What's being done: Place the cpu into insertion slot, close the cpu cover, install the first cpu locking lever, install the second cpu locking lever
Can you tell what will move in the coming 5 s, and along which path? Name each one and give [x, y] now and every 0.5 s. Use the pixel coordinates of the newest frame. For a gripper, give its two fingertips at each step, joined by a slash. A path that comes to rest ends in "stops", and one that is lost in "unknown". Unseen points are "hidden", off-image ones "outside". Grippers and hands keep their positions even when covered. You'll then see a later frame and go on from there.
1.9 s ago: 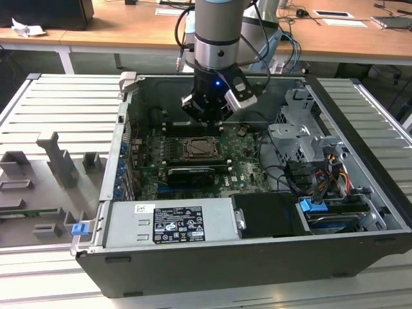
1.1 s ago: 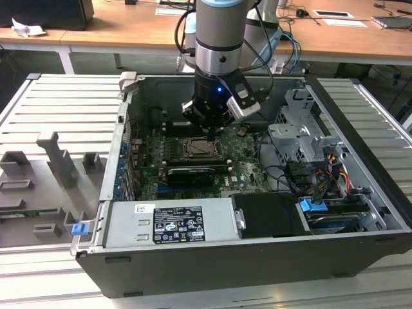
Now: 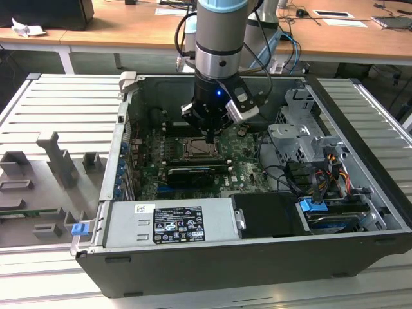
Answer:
gripper: [209, 143]/[209, 143] [208, 143]/[208, 143] [207, 146]/[207, 146] [207, 147]/[207, 147] [208, 148]/[207, 148] [207, 148]/[207, 148] [207, 149]/[207, 149] [207, 149]/[207, 149] [207, 149]/[207, 149] [207, 150]/[206, 150] [204, 152]/[203, 152]

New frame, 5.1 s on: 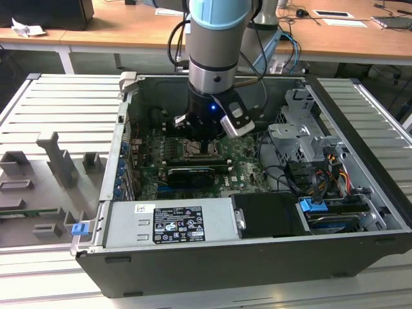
metal CPU locking lever: [209, 150] [208, 150] [208, 151] [207, 151] [206, 152] [205, 153] [203, 154] [202, 154] stops
gripper: [203, 152]/[202, 152] [199, 153]/[199, 153] [199, 154]/[199, 154] [199, 154]/[198, 154] [198, 155]/[198, 155] [197, 157]/[197, 157] [191, 159]/[191, 159] [188, 160]/[188, 160] [187, 160]/[187, 160] stops

